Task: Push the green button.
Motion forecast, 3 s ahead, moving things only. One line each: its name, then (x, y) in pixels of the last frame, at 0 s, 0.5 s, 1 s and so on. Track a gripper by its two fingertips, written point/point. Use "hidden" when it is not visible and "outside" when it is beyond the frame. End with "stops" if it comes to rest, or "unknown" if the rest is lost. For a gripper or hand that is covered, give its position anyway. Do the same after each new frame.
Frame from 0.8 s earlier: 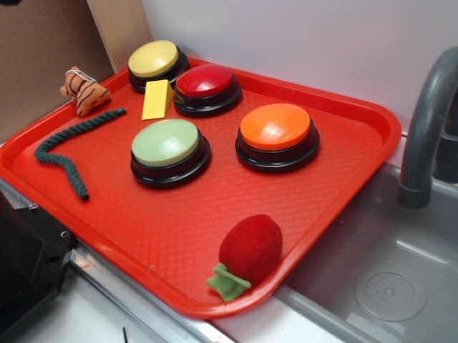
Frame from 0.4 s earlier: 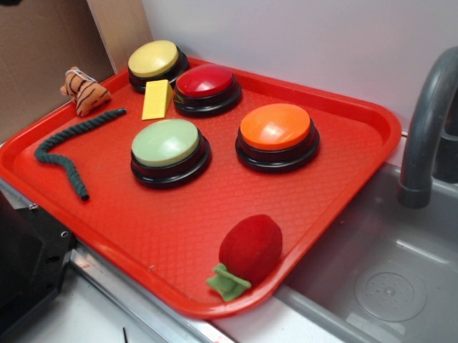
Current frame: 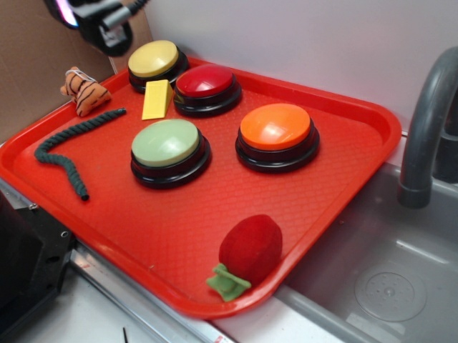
robot's right gripper: (89, 27)/(122, 45) (131, 88)/(160, 109) (157, 130)/(182, 153) (149, 127)/(174, 155) (124, 88)/(154, 113) (113, 63)/(147, 89) (105, 53)/(140, 78)

